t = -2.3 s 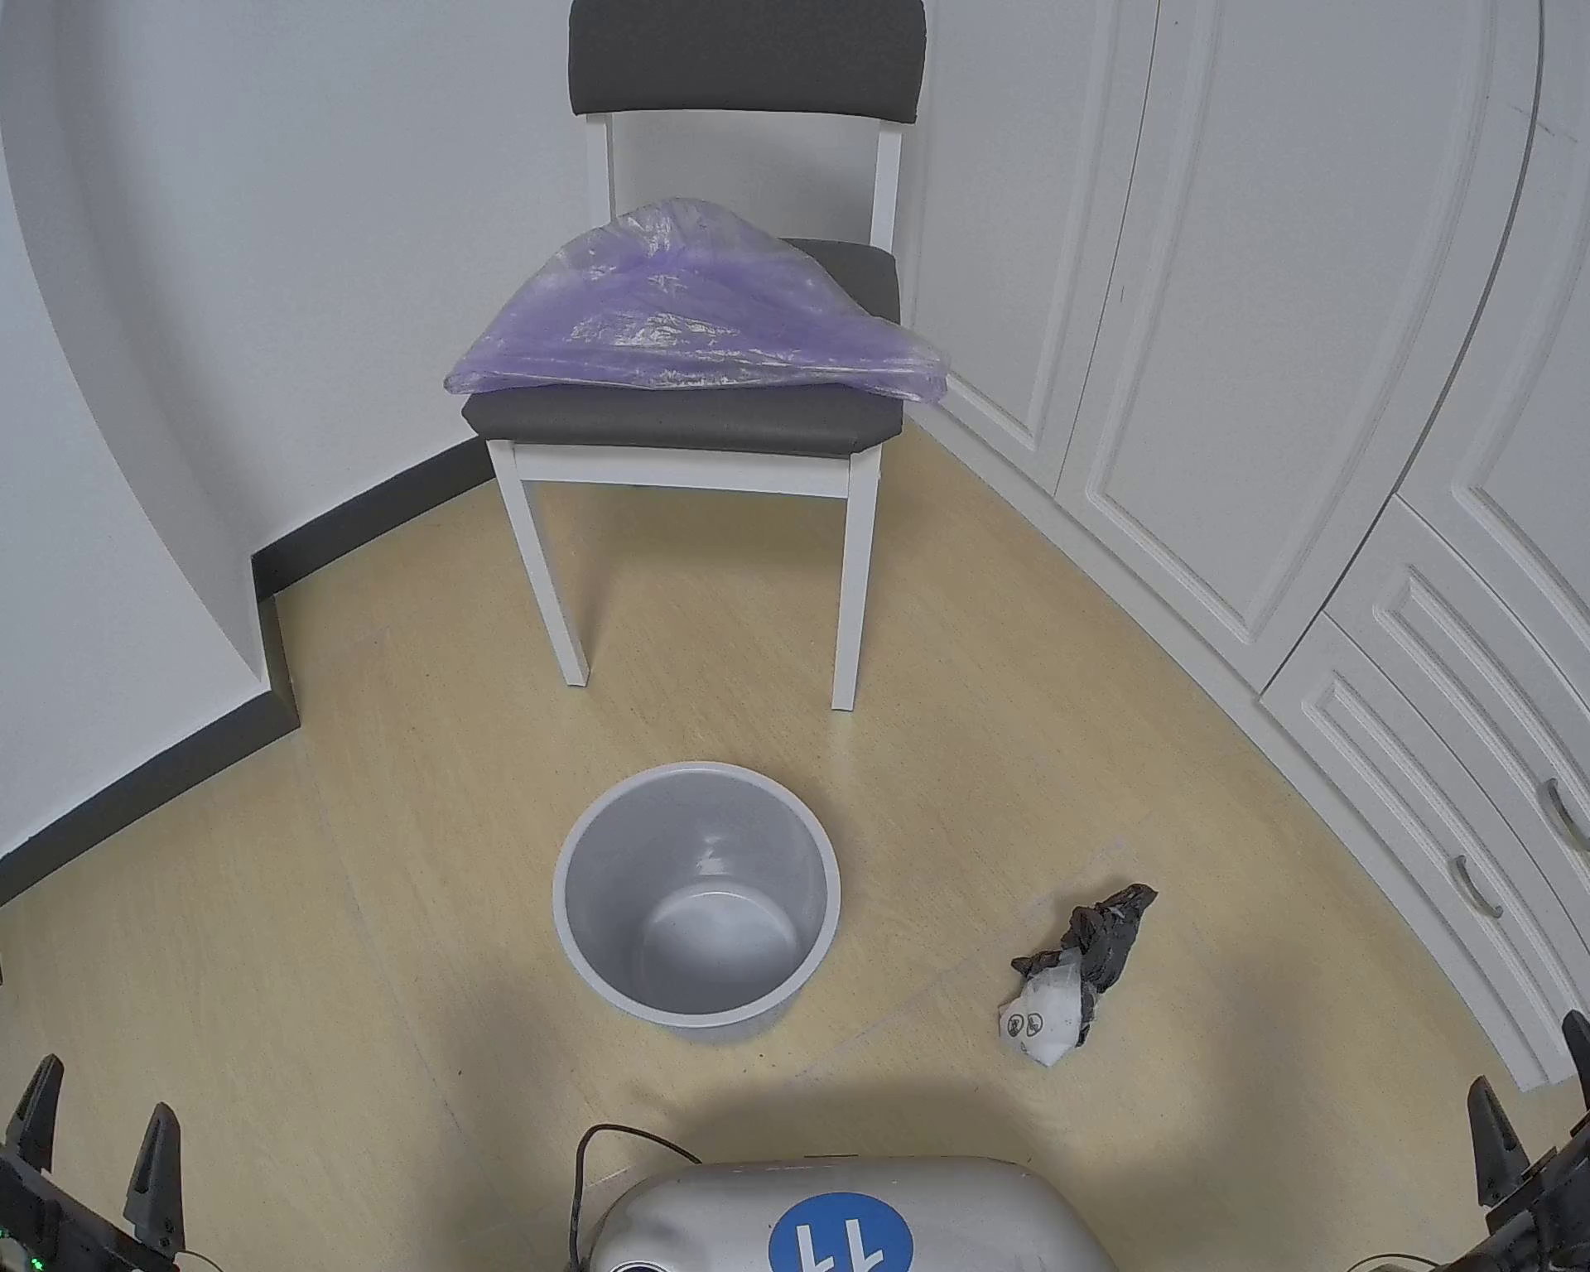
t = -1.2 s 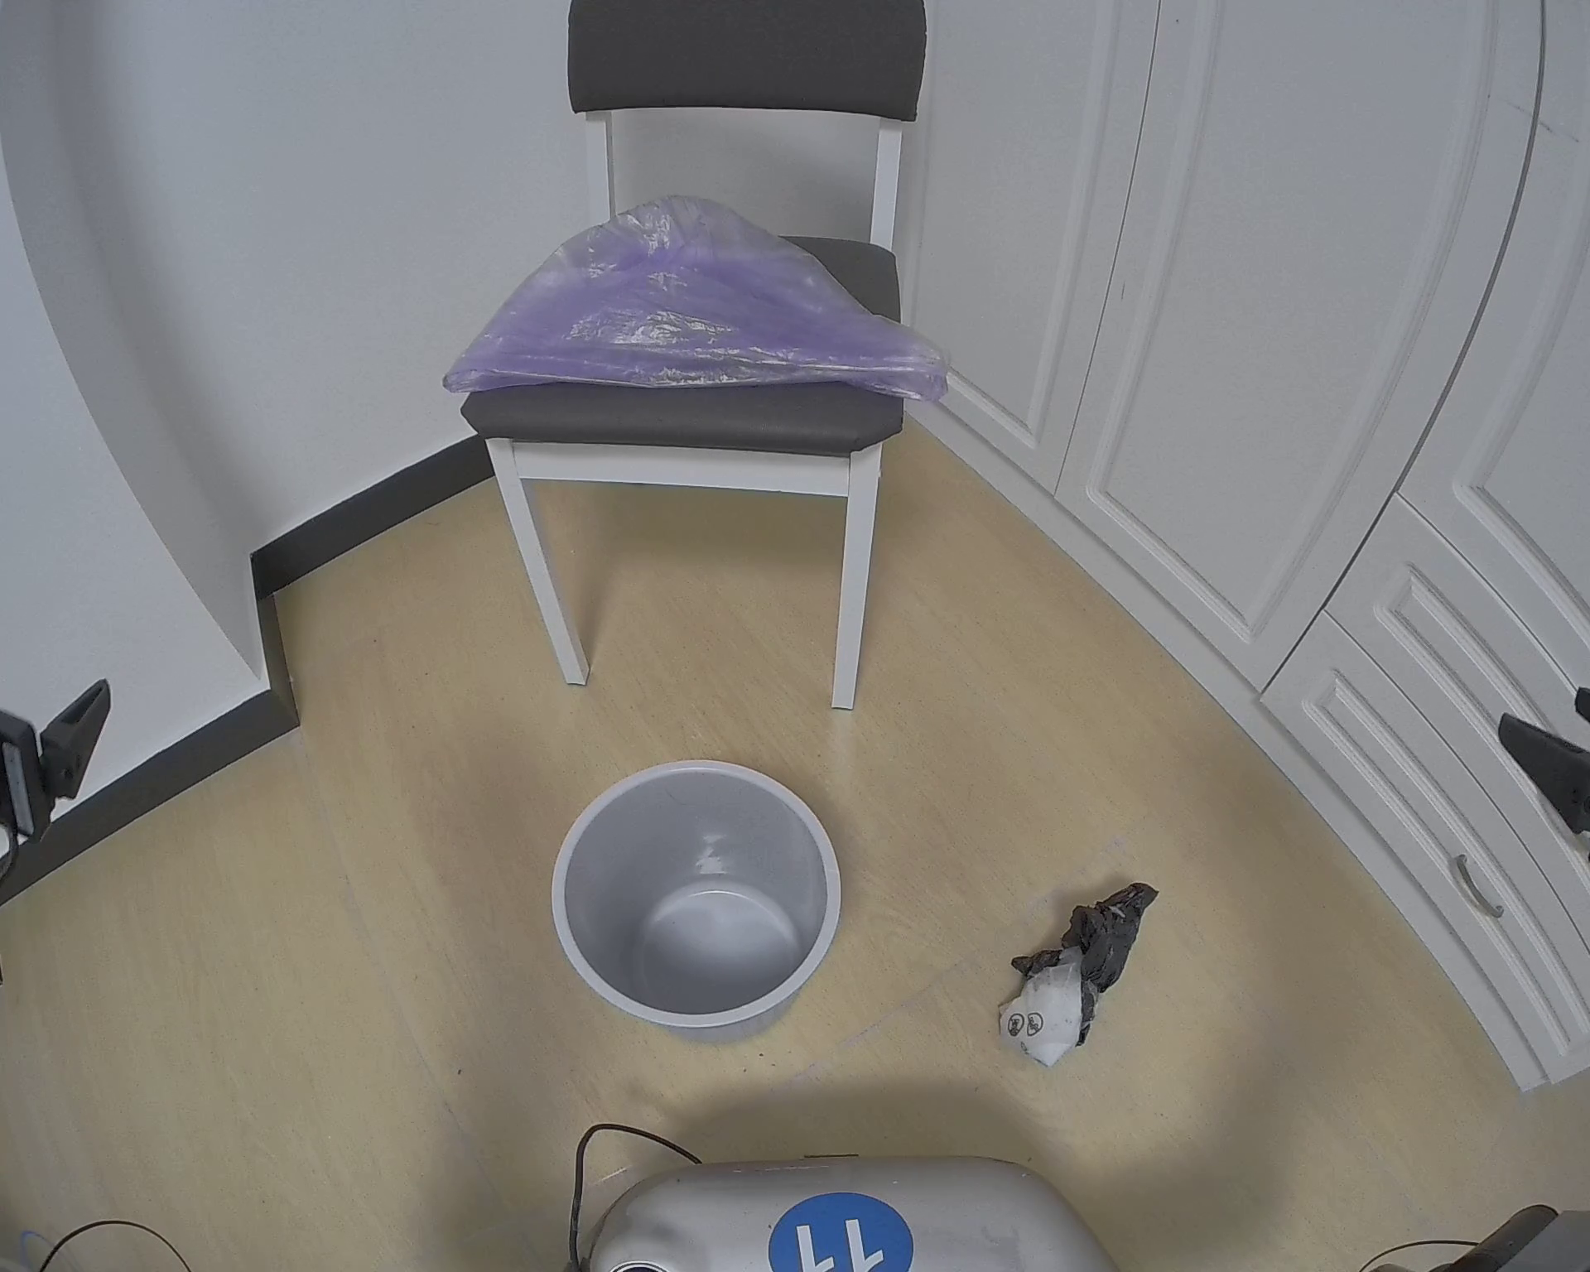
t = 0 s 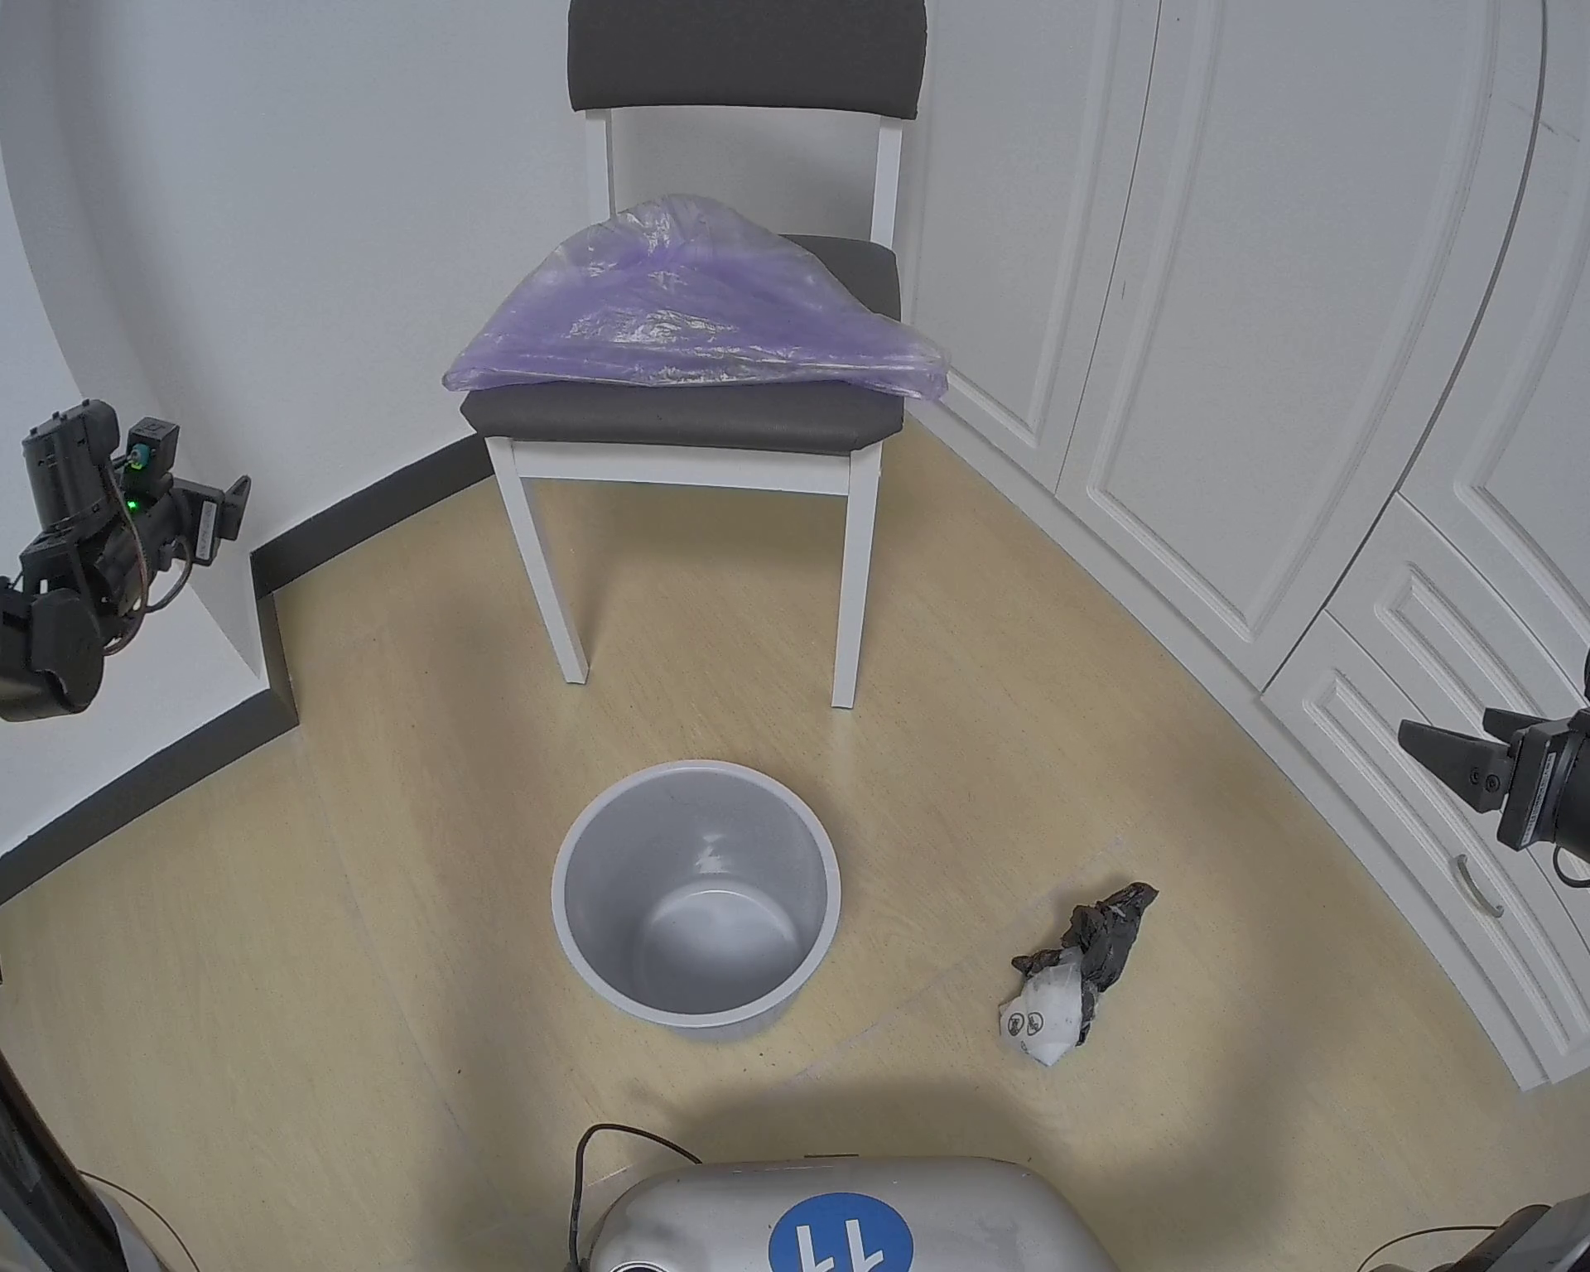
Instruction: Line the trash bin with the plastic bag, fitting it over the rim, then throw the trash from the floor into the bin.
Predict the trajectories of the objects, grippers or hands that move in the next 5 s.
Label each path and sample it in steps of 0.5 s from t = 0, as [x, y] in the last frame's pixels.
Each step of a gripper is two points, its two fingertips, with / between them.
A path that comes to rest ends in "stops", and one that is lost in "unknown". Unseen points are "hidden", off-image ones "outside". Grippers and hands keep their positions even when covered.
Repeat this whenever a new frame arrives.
robot's left gripper: [143, 460]/[240, 485] [211, 401]/[308, 389] [296, 377]/[396, 359] [333, 419]/[430, 402] [327, 398]/[427, 374] [338, 416]/[441, 396] [350, 519]/[461, 516] [326, 506]/[442, 504] [269, 464]/[380, 468] [306, 409]/[408, 412] [371, 456]/[466, 436]
robot's right gripper: [1406, 730]/[1486, 719] [1405, 702]/[1483, 692] [1404, 694]/[1482, 685] [1409, 669]/[1485, 668] [1408, 673]/[1483, 672] [1408, 683]/[1485, 678] [1402, 705]/[1481, 692] [1398, 717]/[1478, 702] stops

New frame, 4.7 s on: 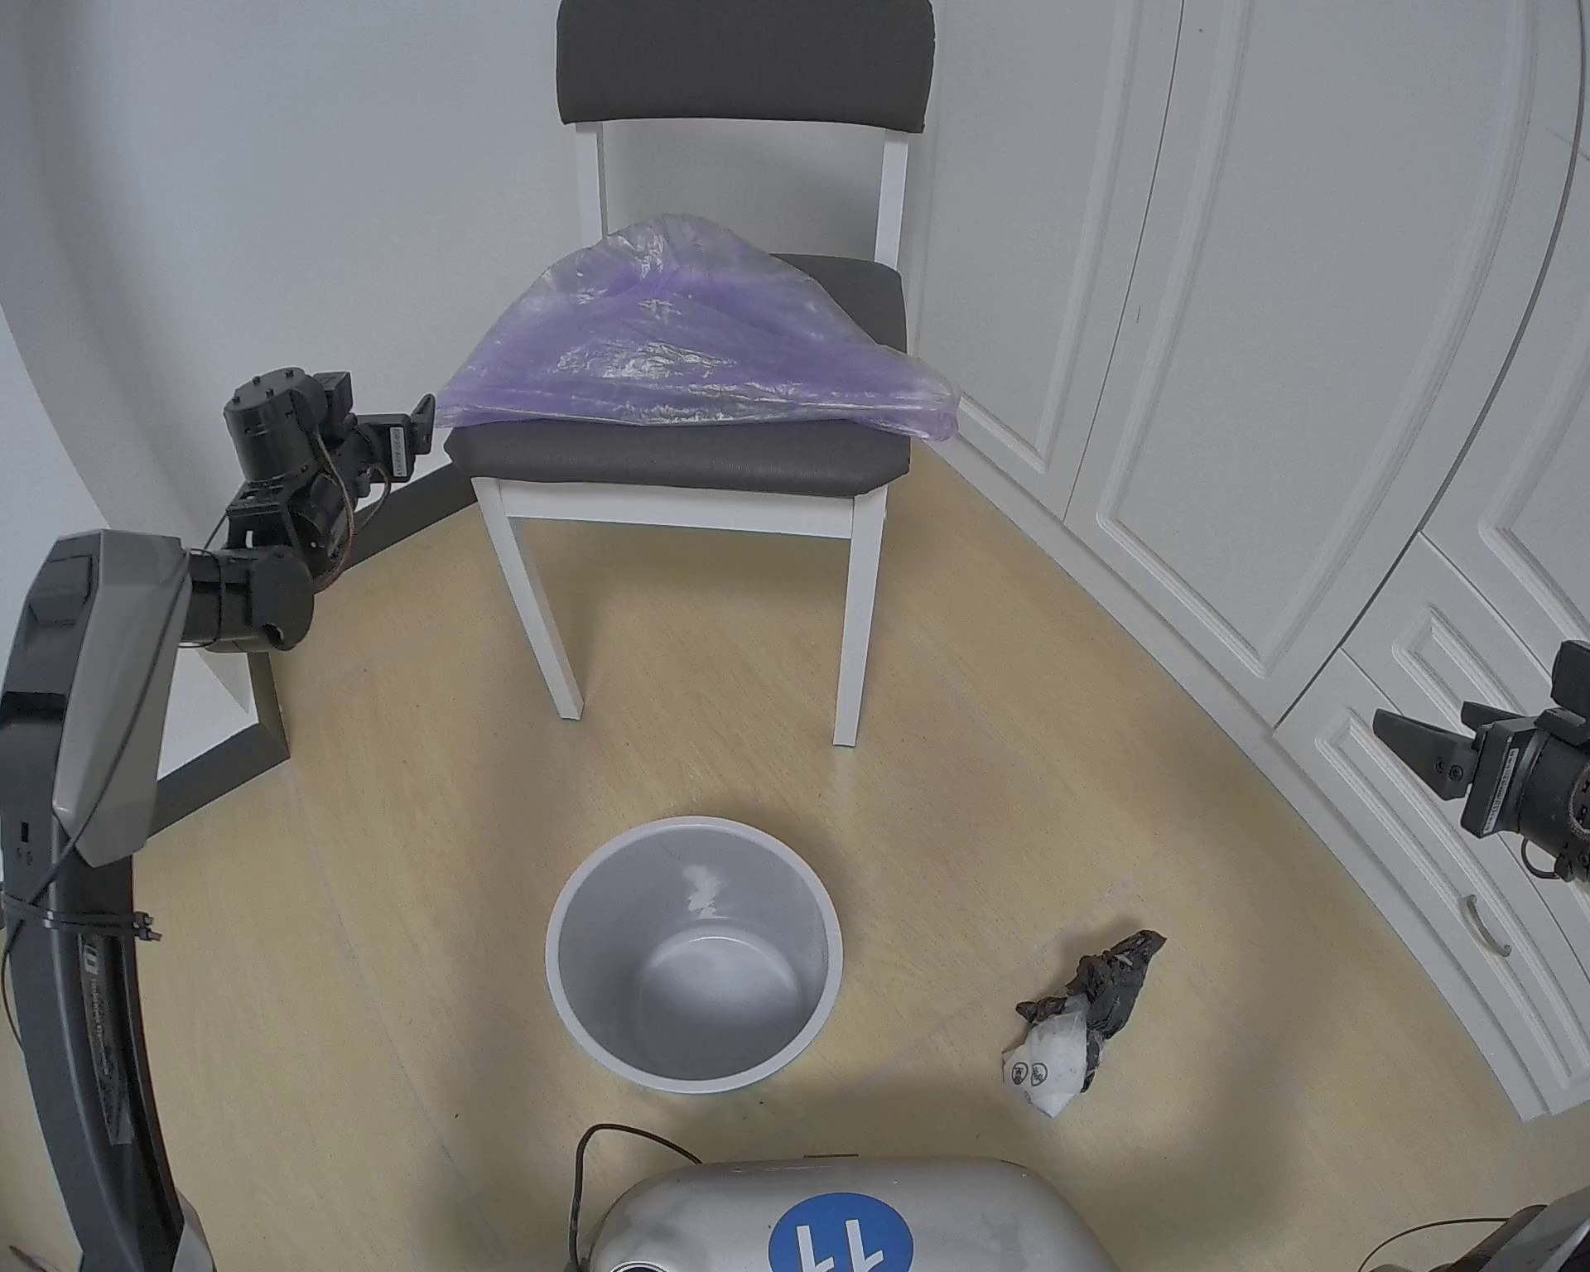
robot's left gripper: [324, 410]/[424, 405] [375, 451]/[469, 429] [306, 451]/[395, 423] [282, 425]/[369, 388] [386, 465]/[486, 446] [508, 643]/[630, 669] [509, 552]/[643, 555] [405, 569]/[558, 579] [287, 601]/[447, 640] [239, 570]/[400, 625] [268, 598]/[425, 646]
robot's right gripper: [1381, 719]/[1464, 712] [1392, 703]/[1474, 698] [1392, 706]/[1474, 700] [1391, 712]/[1473, 705] [1392, 717]/[1474, 707] [1400, 723]/[1481, 712] [1401, 737]/[1481, 723] [1403, 752]/[1485, 727] [1413, 745]/[1491, 716] stops

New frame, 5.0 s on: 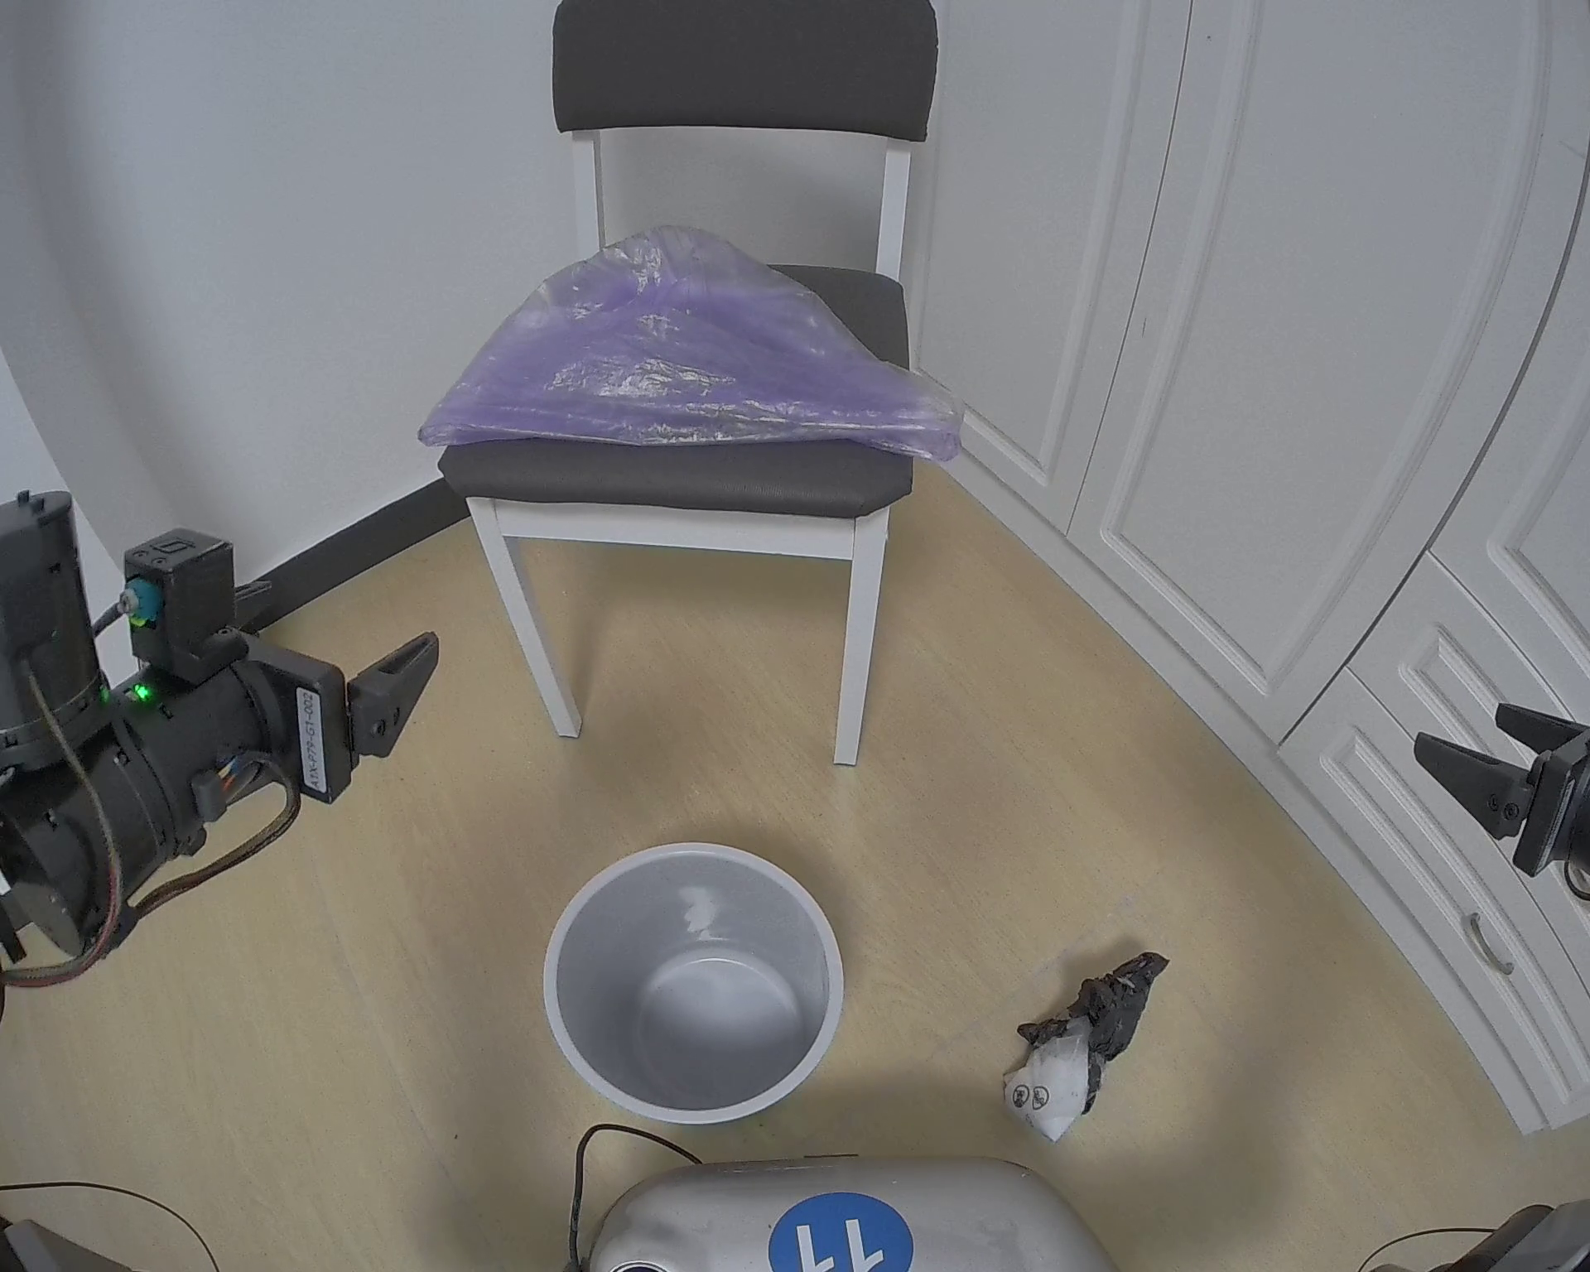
purple plastic bag: [681, 358] [676, 390] stops
robot's left gripper: [268, 598]/[425, 646] [281, 537]/[416, 553] [329, 489]/[441, 489] [350, 450]/[451, 424] [403, 433]/[420, 428] [427, 467]/[433, 466] [359, 455]/[464, 462] [348, 380]/[451, 370] [385, 472]/[469, 431] [425, 448]/[440, 440] [427, 407]/[432, 404]

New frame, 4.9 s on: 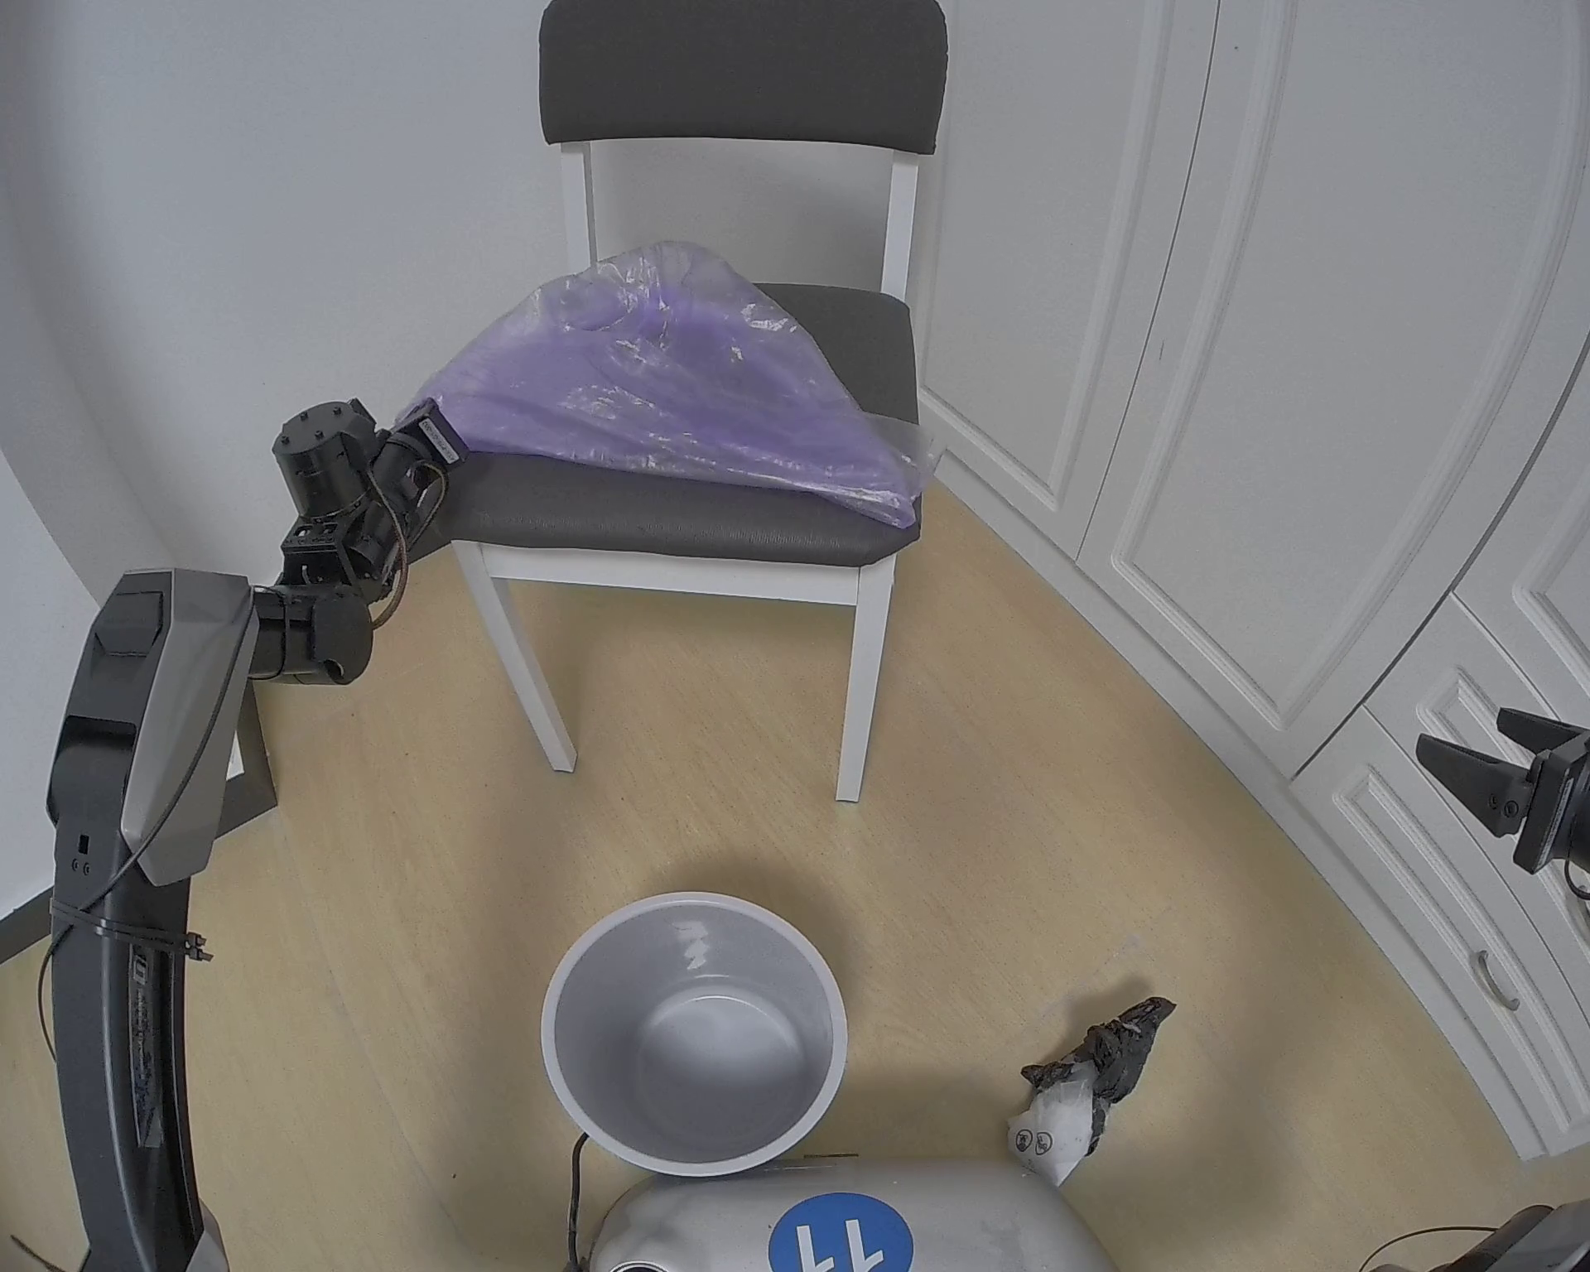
purple plastic bag: [663, 383] [703, 385] [738, 395] [728, 474] [624, 566] [562, 606] [563, 569] [578, 539] [598, 507] [595, 482] [598, 478]
robot's left gripper: [426, 410]/[430, 407] [484, 405]/[489, 403] [564, 278]/[572, 273] [467, 122]/[475, 112] [412, 101]/[418, 89] [441, 69]/[448, 57] [448, 27]/[454, 14] [448, 24]/[455, 10] [450, 24]/[456, 10] [436, 15]/[443, 2] [421, 6]/outside
robot's right gripper: [1424, 745]/[1500, 720] [1432, 733]/[1507, 708] [1345, 794]/[1422, 758] [1229, 886]/[1307, 841] [1119, 945]/[1217, 888] [935, 1052]/[1057, 976] [773, 1120]/[919, 1037] [746, 1005]/[908, 957] [787, 871]/[962, 859] [806, 799]/[968, 811] [833, 786]/[985, 810]

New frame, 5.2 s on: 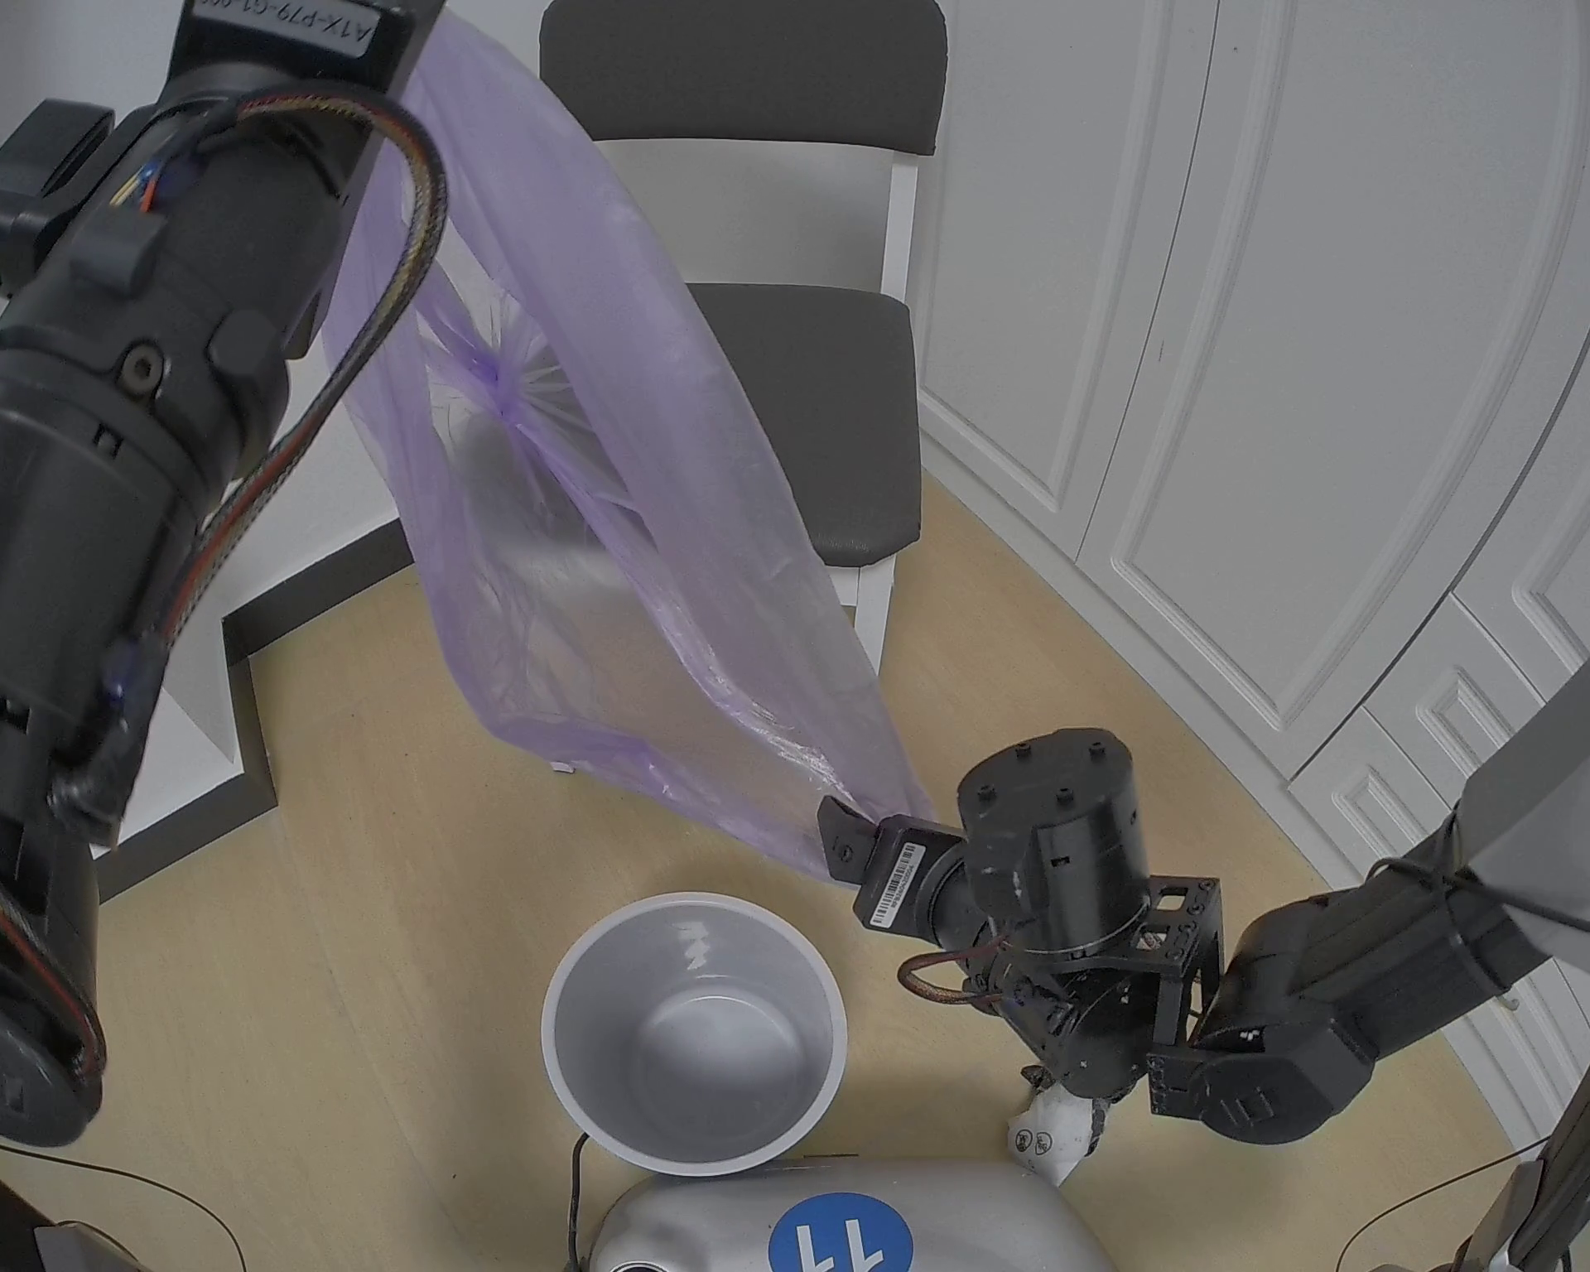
purple plastic bag: [601, 477] [606, 477] [611, 477] [698, 578] [861, 708] [934, 841] [878, 988] [720, 1093] [629, 1112] [649, 1087] [682, 1063]
robot's left gripper: [420, 6]/outside [415, 4]/outside [417, 8]/outside [529, 152]/[538, 141] [635, 457]/[646, 453] [633, 627]/[645, 627] [671, 778]/[682, 780] [627, 904]/[637, 907] [537, 922]/[546, 928] [614, 966]/[623, 971] [633, 965]/[641, 969]
robot's right gripper: [833, 802]/[982, 839] [820, 729]/[950, 822] [851, 747]/[938, 805] [1011, 706]/[1018, 710] [1165, 636]/[1171, 639] [1243, 694]/[1250, 694] [1104, 1050]/[1111, 1042] [831, 1140]/[839, 1133] [753, 1145]/[761, 1140] [781, 1094]/[788, 1091] [772, 1054]/[778, 1053]

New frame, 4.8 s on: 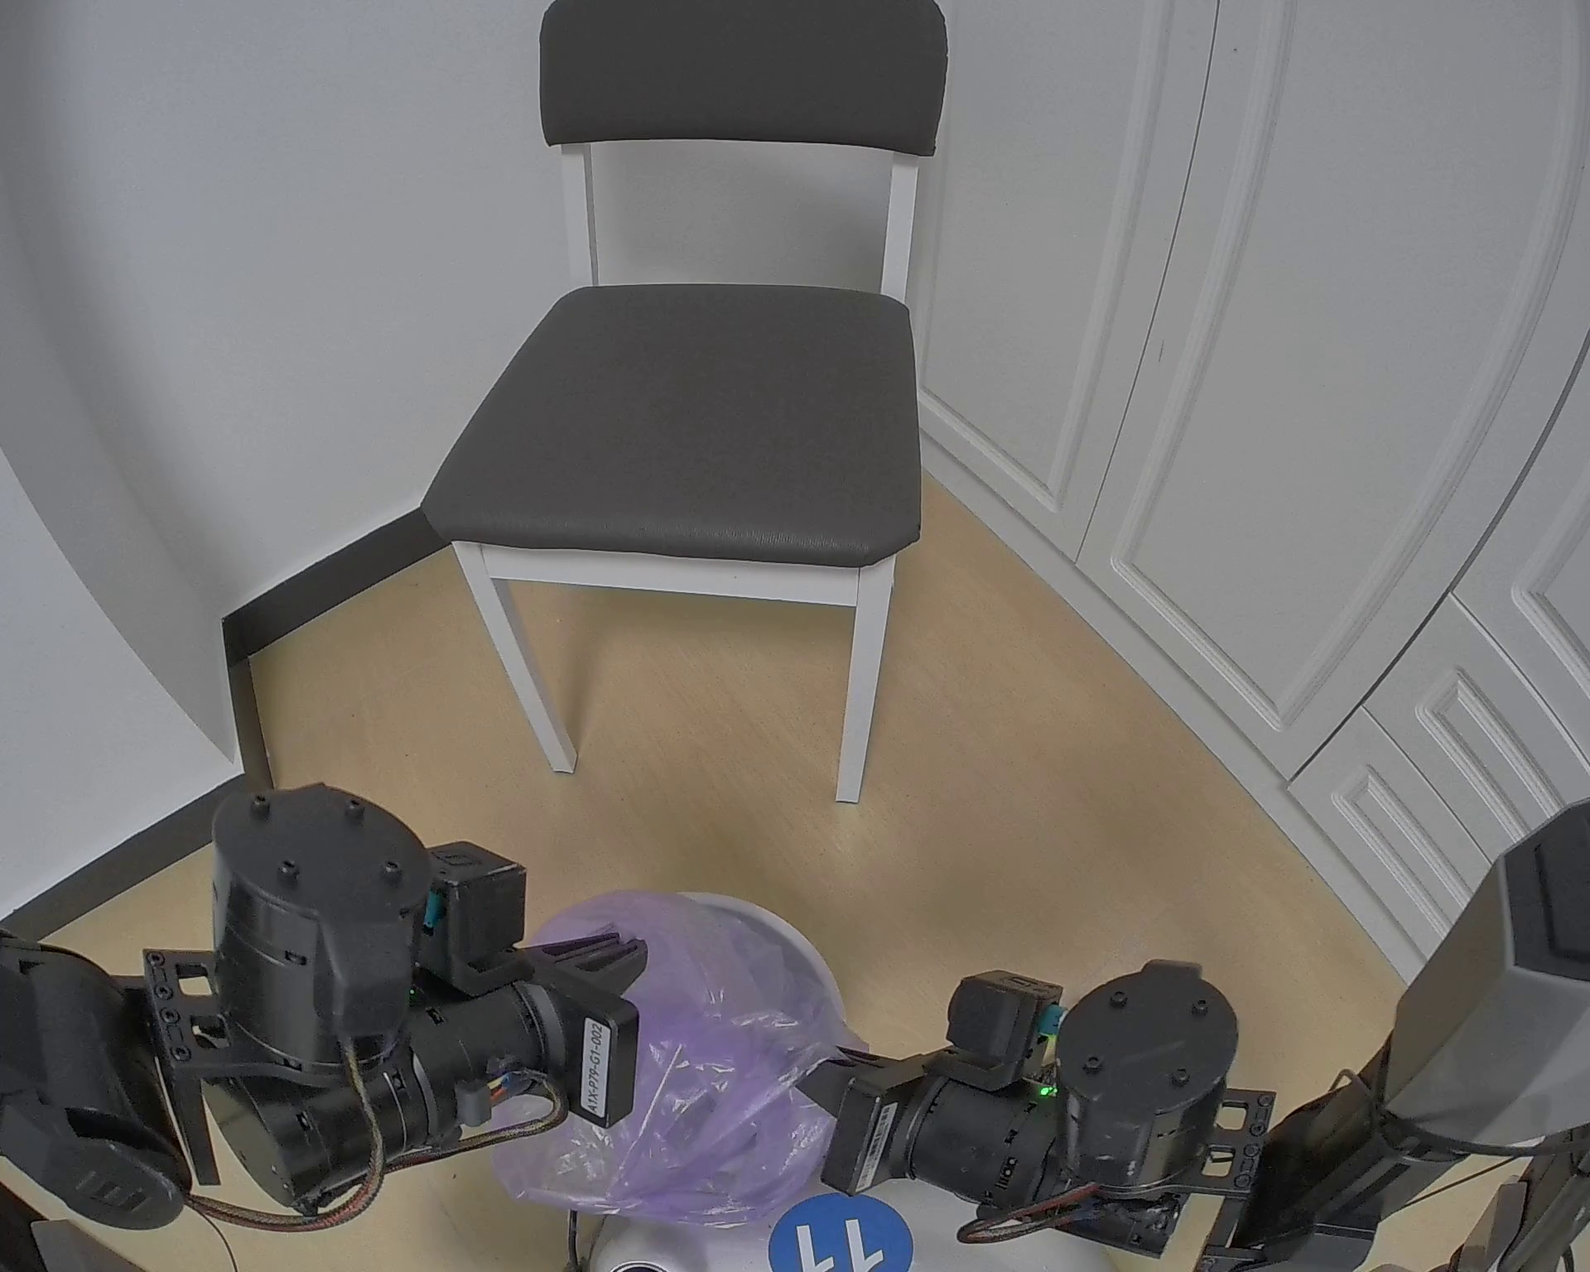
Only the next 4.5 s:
purple plastic bag: [673, 1063] [694, 1063] [668, 1052] [661, 1044] [691, 1040] [711, 1037] [715, 1036] [719, 1034] [727, 1040] [738, 1051]
robot's left gripper: [629, 953]/[638, 956] [629, 966]/[637, 970] [600, 969]/[608, 972] [539, 942]/[547, 945] [654, 920]/[662, 921] [639, 938]/[646, 938] [563, 930]/[570, 931] [572, 943]/[579, 944] [523, 957]/[530, 960] [472, 999]/[478, 1003]
robot's right gripper: [768, 1048]/[775, 1047] [789, 1053]/[795, 1052] [781, 1059]/[787, 1058] [745, 987]/[750, 989] [798, 956]/[803, 957] [832, 908]/[837, 911] [774, 921]/[780, 923] [859, 896]/[865, 896] [1025, 977]/[1031, 974] [1057, 1098]/[1061, 1093]

